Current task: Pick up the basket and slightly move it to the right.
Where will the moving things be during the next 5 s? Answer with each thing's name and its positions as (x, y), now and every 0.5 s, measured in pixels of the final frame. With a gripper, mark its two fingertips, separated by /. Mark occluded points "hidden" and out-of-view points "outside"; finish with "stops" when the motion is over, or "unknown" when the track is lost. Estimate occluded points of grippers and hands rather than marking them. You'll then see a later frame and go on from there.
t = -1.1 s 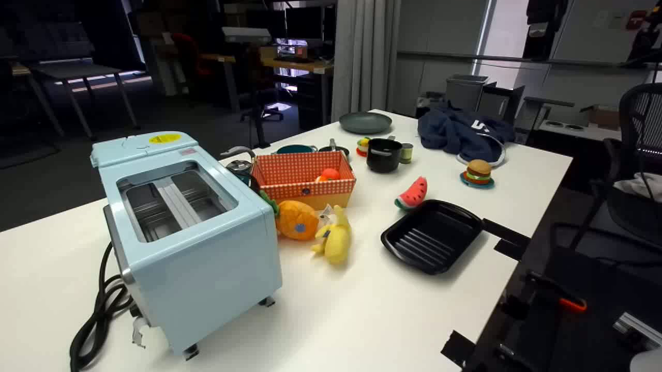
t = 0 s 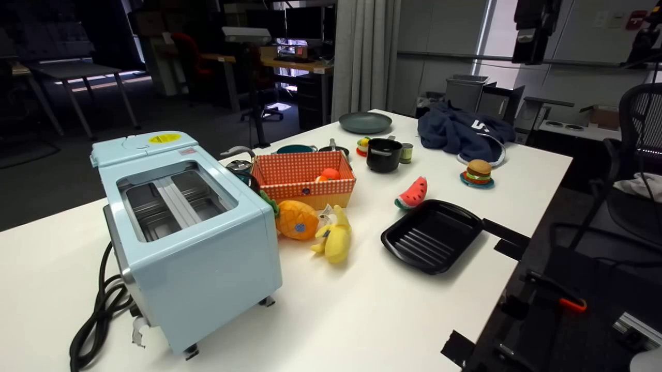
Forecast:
red checkered basket: (304, 181) (304, 181) (304, 181) (304, 181) (304, 181) (304, 181) (304, 181) (304, 181) (304, 181) (311, 181) (319, 182)
orange and white toy food: (322, 184) (322, 184) (322, 184) (322, 184) (322, 184) (322, 184) (322, 184) (322, 184) (322, 184) (327, 183) (335, 181)
gripper: (533, 64)/(521, 63) (471, 88)/(443, 91) (432, 103)/(401, 107) (429, 101)/(398, 105) (420, 105)/(389, 109) (377, 132)/(349, 138) (353, 155)/(326, 164) (364, 151)/(338, 161) (366, 157)/(341, 168) (369, 169)/(351, 178) (368, 171)/(363, 174)

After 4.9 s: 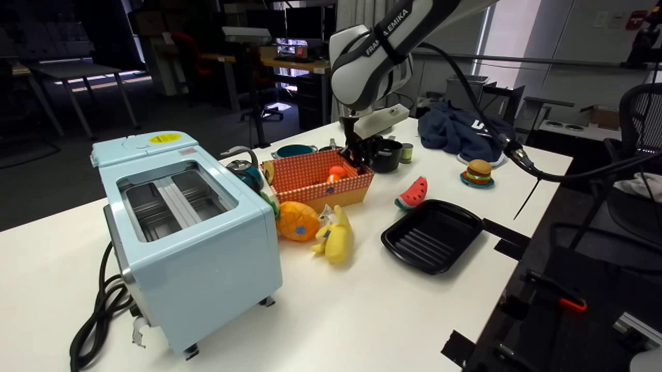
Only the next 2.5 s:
red checkered basket: (318, 182) (329, 180) (337, 187) (356, 189) stops
yellow plush banana: (336, 238) (339, 239) (343, 249) (350, 249) stops
red toy tomato: (337, 174) (347, 169) (351, 174) (366, 176) (365, 179) (364, 181)
orange and white toy food: (333, 182) (345, 179) (355, 184) (372, 186) stops
yellow toy pineapple ring: (268, 173) (282, 174) (296, 190) (317, 193) stops
gripper: (367, 172)/(361, 175) (377, 167)/(373, 169) (385, 167)/(383, 169) (403, 169)/(400, 171) (408, 168)/(405, 171) (416, 154)/(400, 165)

